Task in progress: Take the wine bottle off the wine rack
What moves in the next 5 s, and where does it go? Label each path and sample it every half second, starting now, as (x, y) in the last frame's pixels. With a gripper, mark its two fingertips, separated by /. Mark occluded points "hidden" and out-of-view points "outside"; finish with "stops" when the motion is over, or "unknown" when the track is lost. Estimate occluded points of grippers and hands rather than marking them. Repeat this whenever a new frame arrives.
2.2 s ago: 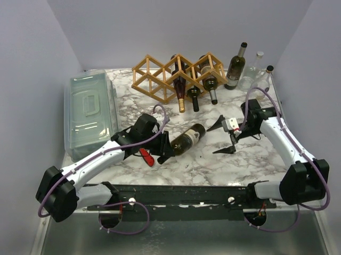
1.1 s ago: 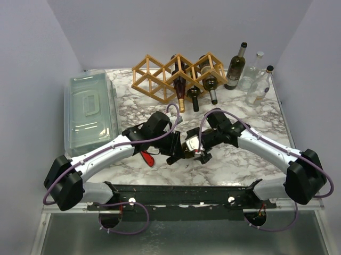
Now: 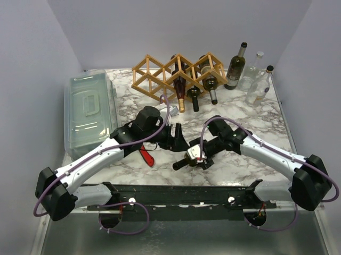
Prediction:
dark wine bottle with white label: (202, 153) (207, 151) (227, 124) (234, 106) (236, 99) (238, 93) (237, 90) stops
robot's left gripper: (180, 145)/(190, 149) (166, 132)/(177, 140) (158, 132)/(169, 140) (157, 133)/(166, 142) (158, 133)/(167, 141) (158, 133)/(168, 140) stops
robot's right gripper: (196, 165)/(188, 151) (202, 159)/(196, 143) (220, 126)/(223, 112) (225, 102)/(234, 94) (229, 90)/(240, 84) (231, 88)/(243, 83) (231, 84)/(244, 80) (231, 82)/(244, 79) (231, 82)/(244, 79) (231, 82)/(245, 78) (232, 77)/(248, 73)

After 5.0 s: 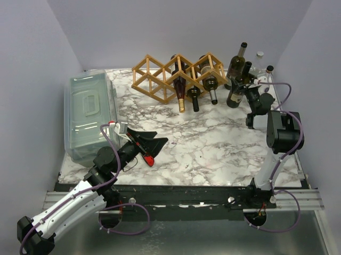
robot's left gripper: (157, 132)/(167, 138) (156, 132)/(166, 138) (157, 134)/(167, 139) (158, 136)/(169, 142) (158, 137)/(169, 142) (161, 135)/(172, 140) (164, 132)/(176, 136) (166, 131)/(179, 134) (166, 132)/(179, 134) stops
robot's right gripper: (232, 77)/(248, 73) (235, 70)/(253, 64) (239, 65)/(259, 59) (237, 65)/(255, 58) (233, 69)/(249, 60) (229, 83)/(241, 73) (225, 100)/(234, 92) (210, 112)/(220, 105) (205, 100)/(220, 96) (204, 92)/(220, 92) (204, 90)/(218, 91)

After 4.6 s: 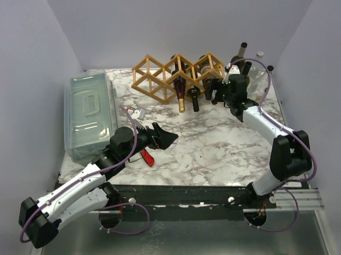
green wine bottle with brown label: (208, 77) (208, 77) (208, 77) (208, 76) (208, 76) (208, 77) (209, 80) (210, 82) (212, 89) (213, 98) (210, 111)
robot's left gripper: (165, 133)/(177, 135) (164, 133)/(177, 135) (164, 133)/(177, 136) (164, 134)/(177, 136) (164, 134)/(176, 136) (164, 134)/(176, 136) (163, 135)/(176, 137) (162, 135)/(175, 137) (162, 135)/(175, 138) (163, 135)/(176, 138) (166, 133)/(179, 143)
robot's right gripper: (205, 91)/(220, 92) (203, 91)/(217, 91) (203, 90)/(215, 90) (203, 90)/(215, 90) (203, 91)/(215, 91) (204, 91)/(214, 91) (208, 93)/(213, 93) (210, 97)/(215, 97) (213, 105)/(218, 105) (218, 118)/(224, 117) (220, 130)/(225, 128)

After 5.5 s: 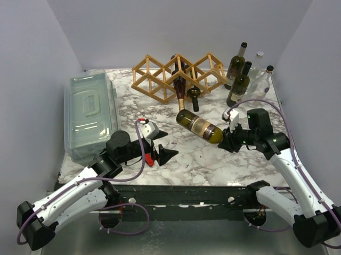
green wine bottle with brown label: (203, 129) (199, 142) (198, 148) (197, 151) (196, 152) (196, 153) (195, 153) (195, 154) (195, 154) (193, 154) (191, 154)
robot's left gripper: (168, 134)/(178, 151) (176, 142)/(182, 163) (182, 145)/(187, 167) (189, 140)/(193, 161) (198, 140)/(200, 160) (199, 144)/(200, 164) (199, 146)/(200, 163) (199, 145)/(200, 164) (199, 145)/(200, 162) (198, 145)/(199, 162) (193, 146)/(196, 162)
robot's right gripper: (219, 145)/(222, 141) (218, 153)/(220, 148) (219, 157)/(220, 151) (218, 158)/(219, 153) (219, 159)/(219, 153) (218, 159)/(218, 154) (218, 160)/(218, 155) (218, 160)/(218, 155) (218, 160)/(218, 155) (216, 159)/(216, 153) (211, 159)/(210, 147)

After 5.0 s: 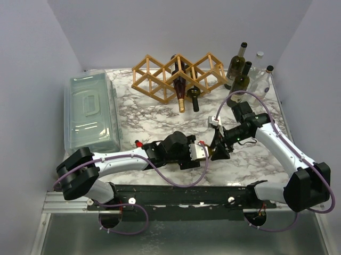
green wine bottle with brown label: (191, 154) (189, 156) (188, 153) (186, 146) (186, 139) (188, 137) (192, 135) (196, 134) (199, 136) (201, 136) (207, 133)
robot's left gripper: (194, 146)/(196, 162) (190, 149)/(193, 165) (189, 146)/(195, 162) (186, 138)/(196, 152) (187, 132)/(196, 146) (189, 130)/(199, 142) (193, 127)/(203, 139) (198, 128)/(207, 139) (199, 129)/(209, 140) (199, 128)/(209, 140) (192, 133)/(199, 146)
robot's right gripper: (211, 159)/(210, 147) (206, 145)/(205, 131) (204, 125)/(203, 109) (206, 114)/(205, 100) (204, 114)/(204, 101) (204, 116)/(201, 104) (201, 114)/(199, 104) (200, 112)/(198, 102) (199, 108)/(199, 105) (201, 112)/(201, 108) (210, 110)/(211, 105)

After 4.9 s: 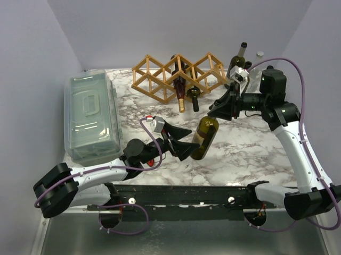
green wine bottle with brown label: (206, 134) (214, 127) (225, 123) (235, 117) (246, 108) (254, 104) stops
robot's left gripper: (192, 131)/(200, 144) (189, 135)/(196, 148) (181, 134)/(190, 144) (180, 136)/(188, 146) (180, 137)/(188, 146) stops
robot's right gripper: (208, 113)/(209, 108) (214, 107)/(216, 103) (224, 106)/(228, 102) (234, 99)/(240, 96) (248, 90)/(254, 89) (260, 85)/(266, 85) (261, 83)/(267, 83) (259, 84)/(265, 84) (259, 84)/(265, 83) (258, 83)/(264, 83) (254, 82)/(269, 81)

